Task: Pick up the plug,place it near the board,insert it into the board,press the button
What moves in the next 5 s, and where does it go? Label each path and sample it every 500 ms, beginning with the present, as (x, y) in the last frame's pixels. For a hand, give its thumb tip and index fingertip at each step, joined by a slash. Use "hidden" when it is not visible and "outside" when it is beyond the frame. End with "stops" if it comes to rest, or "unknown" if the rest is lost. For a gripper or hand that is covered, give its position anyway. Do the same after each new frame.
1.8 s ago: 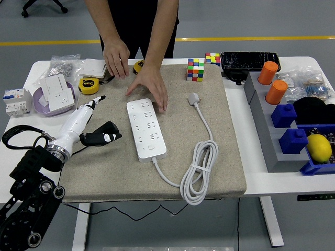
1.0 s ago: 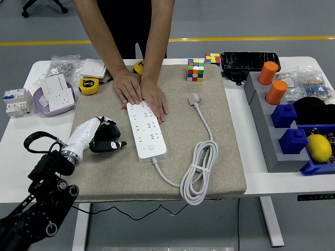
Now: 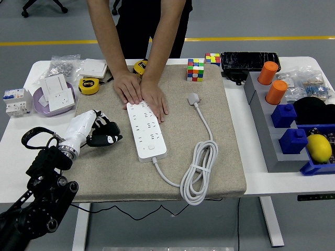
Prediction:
black power adapter plug: (107, 133) (107, 138) (106, 136) (107, 139) (107, 142) (103, 140) (97, 135) stops
white and black robot hand: (122, 137)/(110, 124) (122, 143)/(111, 120) (120, 139)/(104, 108) (122, 139)/(108, 119) (123, 138)/(111, 127) (117, 132)/(104, 122) (102, 120)/(94, 106) (107, 119)/(94, 95) (116, 118)/(105, 90) (114, 132)/(98, 102) (112, 142)/(93, 114)

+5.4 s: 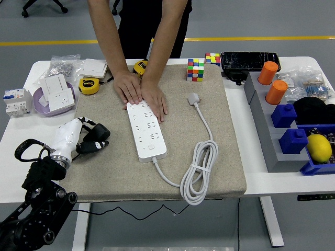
black power adapter plug: (97, 135) (98, 134) (105, 125) (130, 115) (135, 122) (130, 125) (129, 125) (128, 126) (127, 127) stops
white and black robot hand: (108, 142)/(96, 125) (109, 138)/(95, 126) (117, 131)/(103, 118) (139, 125)/(130, 105) (143, 132)/(137, 112) (138, 134)/(132, 115) (136, 134)/(130, 115) (135, 135)/(129, 115) (134, 137)/(128, 117) (134, 137)/(128, 118) (136, 137)/(134, 109)

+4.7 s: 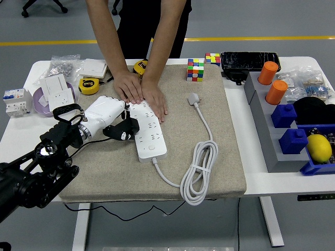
white and black robot hand: (134, 137)/(128, 118) (137, 136)/(138, 104) (143, 128)/(137, 95) (109, 106)/(104, 97) (119, 130)/(113, 119) (145, 139)/(130, 120) (158, 140)/(143, 118) (165, 142)/(150, 118) (171, 140)/(158, 112) (176, 146)/(165, 116) (161, 158)/(163, 136)

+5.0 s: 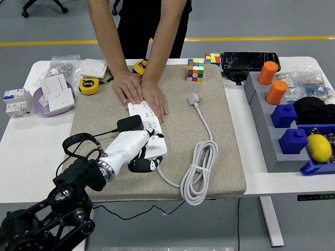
white and black robot hand: (161, 158)/(163, 136) (151, 160)/(157, 141) (147, 161)/(153, 146) (147, 161)/(153, 148) (147, 158)/(154, 146) (141, 141)/(144, 126) (138, 125)/(128, 98) (146, 151)/(141, 121) (146, 157)/(150, 141) (148, 158)/(155, 146) (145, 159)/(153, 146)

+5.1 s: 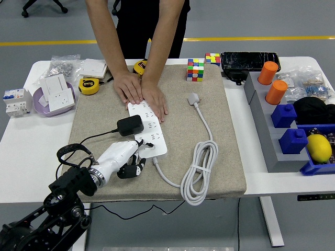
white and black robot hand: (144, 159)/(153, 145) (145, 159)/(153, 148) (145, 159)/(152, 150) (145, 157)/(152, 148) (146, 157)/(152, 149) (146, 158)/(153, 149) (146, 157)/(153, 148) (147, 156)/(153, 147) (146, 154)/(153, 145) (149, 140)/(154, 127) (154, 118)/(153, 95)

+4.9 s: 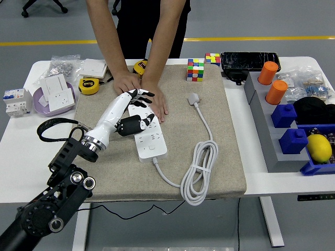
black power adapter plug: (130, 125) (130, 125) (130, 125) (129, 124) (115, 118) (107, 120) (109, 130) stops
white and black robot hand: (153, 115)/(154, 95) (155, 131)/(147, 94) (141, 133)/(137, 116) (140, 132)/(136, 115) (126, 124)/(120, 107) (119, 126)/(113, 109) (121, 117)/(115, 102) (93, 88)/(96, 81) (40, 92)/(63, 92) (46, 96)/(66, 98) (51, 97)/(68, 100)
human hand on the left: (140, 86)/(142, 100) (140, 86)/(142, 100) (140, 86)/(142, 100) (140, 86)/(142, 100) (140, 86)/(142, 100) (140, 86)/(142, 100) (140, 86)/(142, 100) (132, 58)/(132, 68) outside outside outside
human hand on the right: (126, 109)/(160, 123) (126, 109)/(160, 123) (126, 109)/(160, 123) (126, 109)/(160, 123) (126, 109)/(160, 123) (126, 109)/(160, 123) (126, 109)/(160, 123) (146, 72)/(169, 82) outside outside outside

